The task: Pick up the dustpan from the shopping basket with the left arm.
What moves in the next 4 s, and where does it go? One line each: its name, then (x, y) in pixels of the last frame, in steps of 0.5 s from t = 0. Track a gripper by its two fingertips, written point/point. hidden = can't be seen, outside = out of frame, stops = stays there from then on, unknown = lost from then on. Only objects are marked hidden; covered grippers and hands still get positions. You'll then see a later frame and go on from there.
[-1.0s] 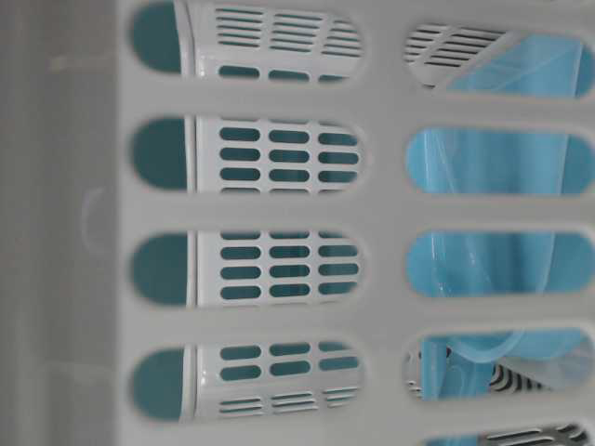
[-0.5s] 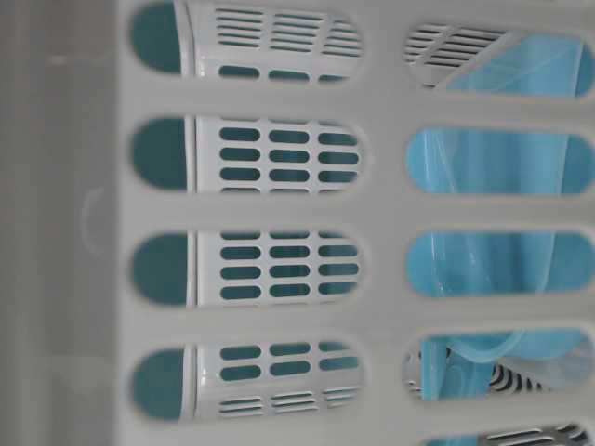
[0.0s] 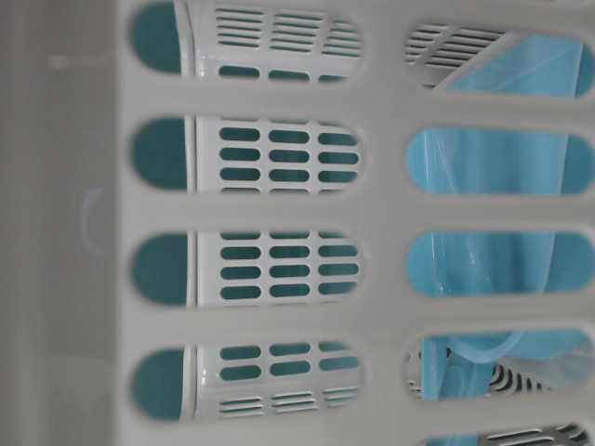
blue plastic dustpan: (500, 228) (500, 228) (500, 228) (442, 221) (297, 204) hidden hidden hidden hidden
black robot gripper: outside outside (371, 379)/(405, 422) (426, 374)/(472, 433) (304, 357)/(318, 429) outside outside outside outside

